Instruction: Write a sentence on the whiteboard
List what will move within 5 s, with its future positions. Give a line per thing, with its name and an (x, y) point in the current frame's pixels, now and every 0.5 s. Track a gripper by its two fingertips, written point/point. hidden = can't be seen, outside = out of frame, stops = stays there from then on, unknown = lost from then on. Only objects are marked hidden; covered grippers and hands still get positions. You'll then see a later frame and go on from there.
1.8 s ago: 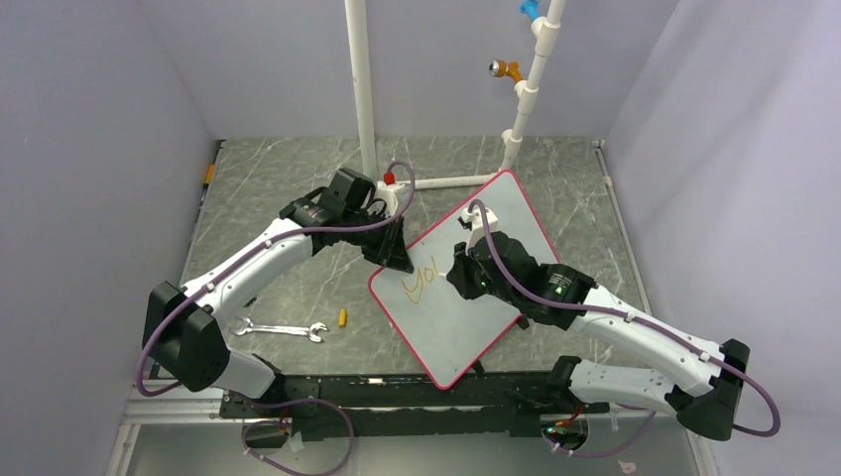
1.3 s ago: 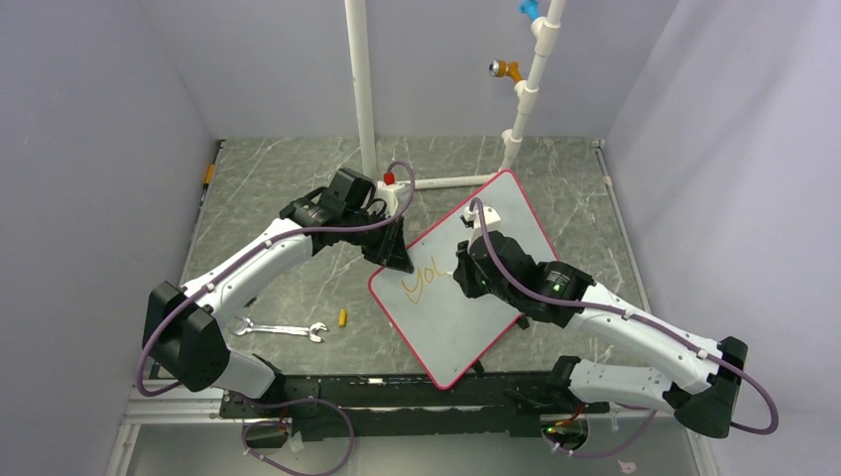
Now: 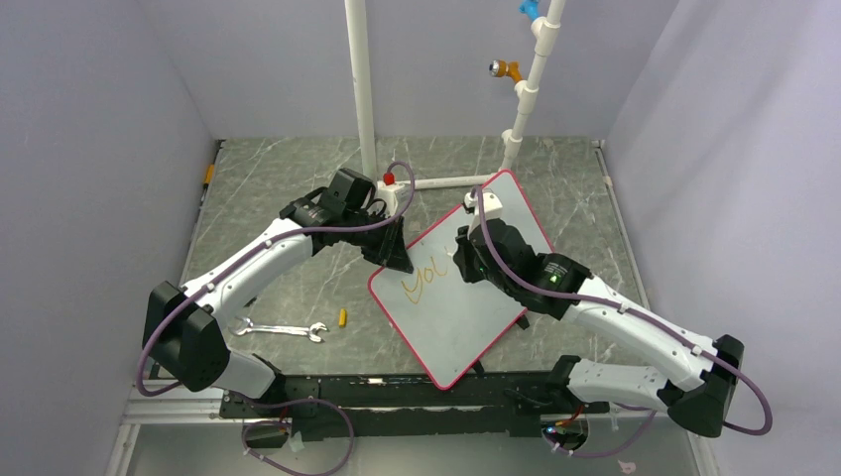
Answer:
red-framed whiteboard: (469, 276) (469, 276) (469, 276) (467, 276) (467, 276) (467, 276) (465, 272) (463, 265) stops
white marker pen: (461, 258) (466, 266) (477, 264) (484, 251) (492, 245) (482, 262) (468, 279) (451, 289) (432, 298) (428, 300) (433, 307)
robot's right gripper: (456, 256)/(459, 255) (462, 264)/(465, 263) (473, 261)/(476, 260) (481, 249)/(484, 248) (493, 240)/(497, 239) (488, 253)/(491, 252) (469, 279)/(472, 277) (436, 308)/(438, 305) (428, 298)/(430, 296) (424, 299)/(427, 297) (430, 307)/(432, 304)

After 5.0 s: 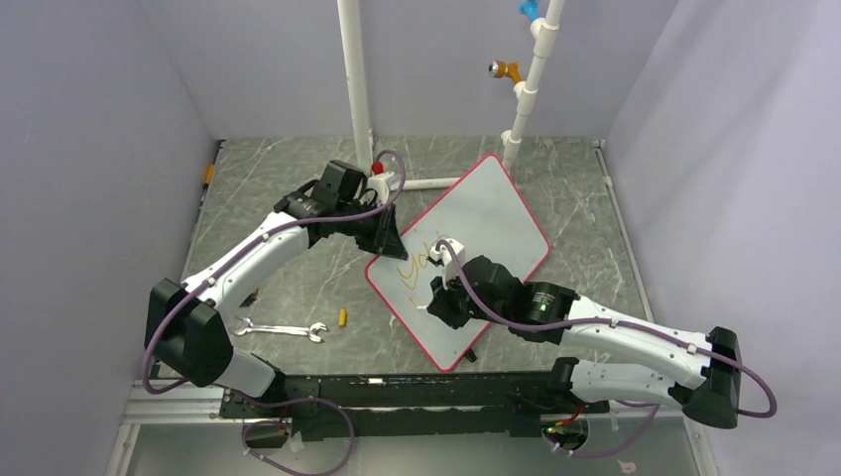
white marker pen: (434, 308) (431, 298) (432, 295) (434, 296) (436, 296) (434, 291) (435, 286) (441, 286) (448, 279) (455, 273) (454, 272)
robot's right gripper: (430, 307)/(432, 304) (426, 298)/(428, 296) (427, 291)/(429, 289) (432, 295)/(434, 293) (432, 296)/(435, 294) (432, 291)/(434, 289) (432, 282)/(435, 280) (438, 285)/(440, 284) (443, 287)/(446, 286) (452, 274)/(455, 273) (451, 272)/(453, 270)

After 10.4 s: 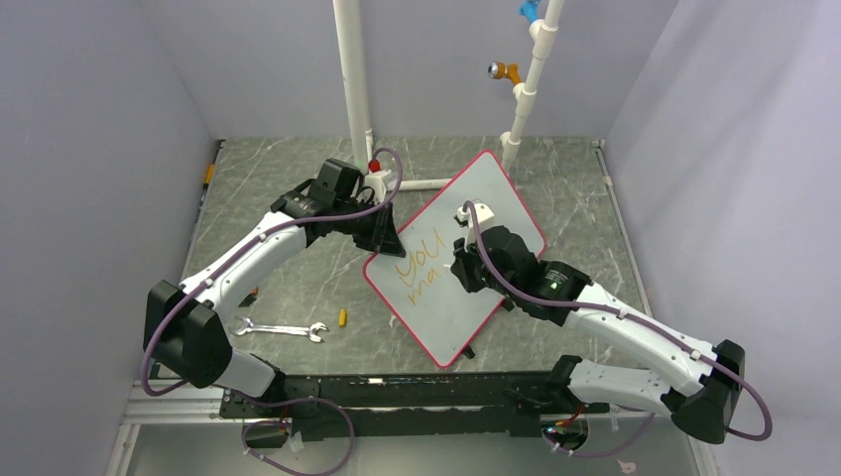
white marker pen: (457, 267) (453, 267) (459, 261) (454, 257) (453, 259) (458, 266) (461, 262) (462, 255) (464, 251) (466, 249) (467, 244)
robot's right gripper: (454, 267)/(457, 265) (449, 266)/(452, 264) (458, 258)/(461, 256) (451, 253)/(454, 251) (449, 255)/(451, 254) (455, 266)/(458, 265) (462, 265)/(465, 264) (460, 249)/(463, 247) (459, 250)/(462, 248) (463, 247)/(466, 246) (464, 244)/(467, 243)

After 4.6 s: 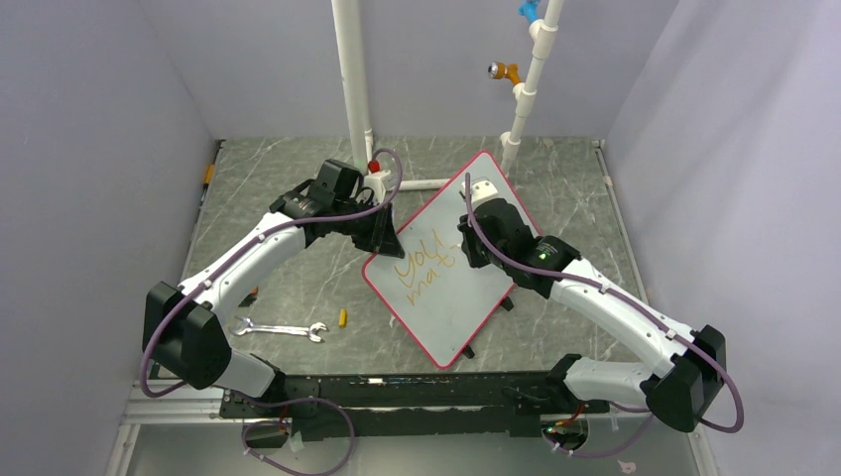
white marker pen: (468, 249) (467, 242) (465, 244) (466, 253) (469, 254) (471, 251) (482, 244) (489, 246) (489, 244) (490, 243) (483, 244)
robot's right gripper: (465, 246)/(468, 245) (464, 240)/(467, 239) (459, 240)/(462, 238) (462, 251)/(465, 250) (465, 257)/(468, 256) (469, 251)/(472, 250) (479, 237)/(482, 236) (487, 243)/(490, 243) (487, 242)/(490, 242) (488, 245)/(490, 244) (480, 243)/(483, 243)

